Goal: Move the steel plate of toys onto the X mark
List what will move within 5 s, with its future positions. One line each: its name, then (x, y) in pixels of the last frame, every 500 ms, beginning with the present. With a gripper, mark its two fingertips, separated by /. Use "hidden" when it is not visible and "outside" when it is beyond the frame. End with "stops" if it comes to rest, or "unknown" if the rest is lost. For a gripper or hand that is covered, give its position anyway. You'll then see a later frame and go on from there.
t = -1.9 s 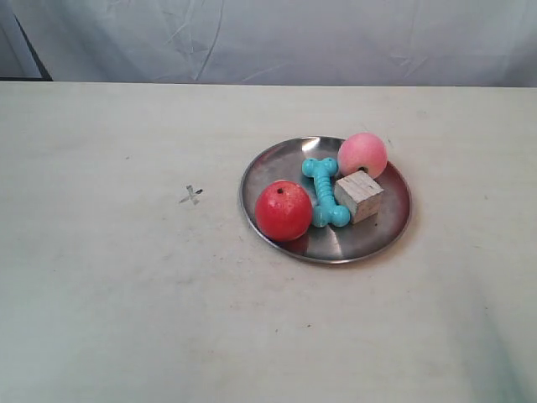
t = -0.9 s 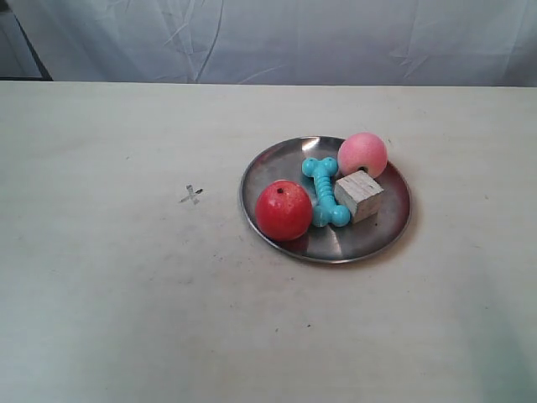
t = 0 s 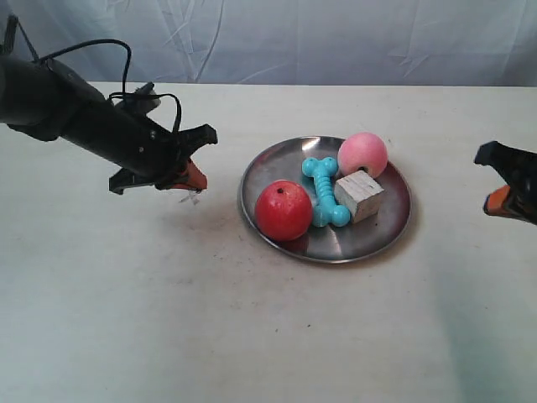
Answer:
round steel plate: (326, 200) (326, 200) (326, 200) (326, 199) (321, 197) (321, 197) (319, 197) (301, 192) (262, 191) (195, 193) (180, 201)
red toy apple: (284, 211) (284, 211) (284, 211) (283, 209) (279, 209) (279, 209) (276, 208) (254, 202) (212, 201) (140, 207) (127, 211)
pink toy peach: (362, 156) (362, 156) (362, 156) (362, 156) (357, 154) (357, 154) (355, 154) (341, 151) (305, 148) (237, 148) (225, 156)
turquoise toy bone: (325, 192) (325, 192) (325, 192) (325, 192) (321, 191) (321, 191) (317, 190) (299, 185) (262, 183) (195, 186) (182, 192)
wooden cube: (358, 196) (358, 196) (358, 196) (358, 196) (354, 194) (354, 194) (350, 194) (331, 190) (292, 188) (222, 189) (211, 196)
small die: hidden hidden hidden hidden hidden hidden hidden hidden (221, 178) (154, 184) (142, 190)
robot's left gripper: (209, 182)/(209, 182) (191, 177)/(191, 176) (206, 184)/(220, 174) (209, 195)/(224, 185) (216, 198)/(231, 188) (232, 203)/(246, 193) (238, 203)/(247, 196) (243, 201)/(245, 199) (191, 177)/(194, 175) (123, 205)/(131, 201) (108, 210)/(115, 207)
robot's right gripper: (487, 206)/(487, 206) (405, 208)/(405, 208) (415, 200)/(415, 200) (414, 213)/(415, 213) (394, 197)/(433, 220) (388, 197)/(422, 220) (371, 202)/(392, 217) (378, 216)/(381, 217) (325, 181)/(327, 182) (265, 202)/(267, 203) (251, 210)/(259, 214)

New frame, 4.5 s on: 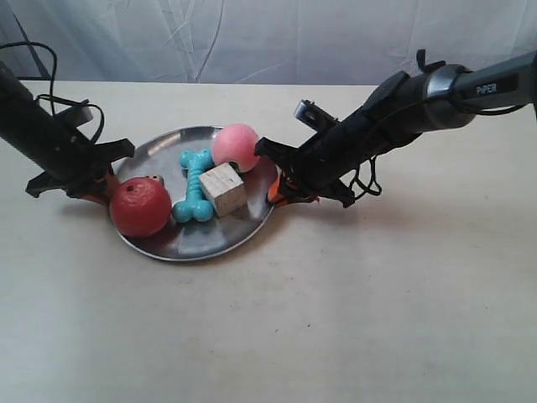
round steel plate: (195, 193) (180, 201) (181, 201) (152, 200) stops
red toy apple: (140, 207) (127, 211) (127, 210) (96, 211) stops
pink toy peach: (237, 148) (225, 156) (227, 154) (200, 155) stops
turquoise toy bone: (195, 186) (182, 192) (183, 193) (154, 193) stops
wooden cube: (222, 189) (211, 196) (211, 196) (183, 196) stops
small die: (154, 184) (142, 190) (143, 188) (116, 188) stops
robot's left gripper: (123, 205)/(131, 201) (108, 210)/(115, 207) (101, 208)/(117, 201) (53, 208)/(72, 200) (51, 181)/(70, 171) (36, 60)/(36, 59) outside outside (59, 41)/(59, 41) (46, 31)/(46, 31) (36, 26)/(36, 26)
robot's right gripper: (265, 202)/(267, 203) (251, 210)/(259, 214) (242, 209)/(267, 219) (270, 205)/(296, 211) (286, 201)/(311, 205) (311, 153)/(311, 153) (289, 134)/(290, 134) (410, 40)/(410, 40) outside outside outside

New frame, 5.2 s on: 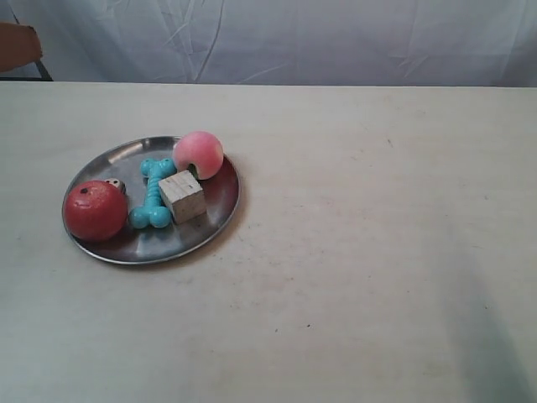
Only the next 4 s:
robot's left gripper: (30, 34)/(30, 34) (4, 14)/(5, 14) (4, 16)/(4, 16) outside outside outside outside outside outside

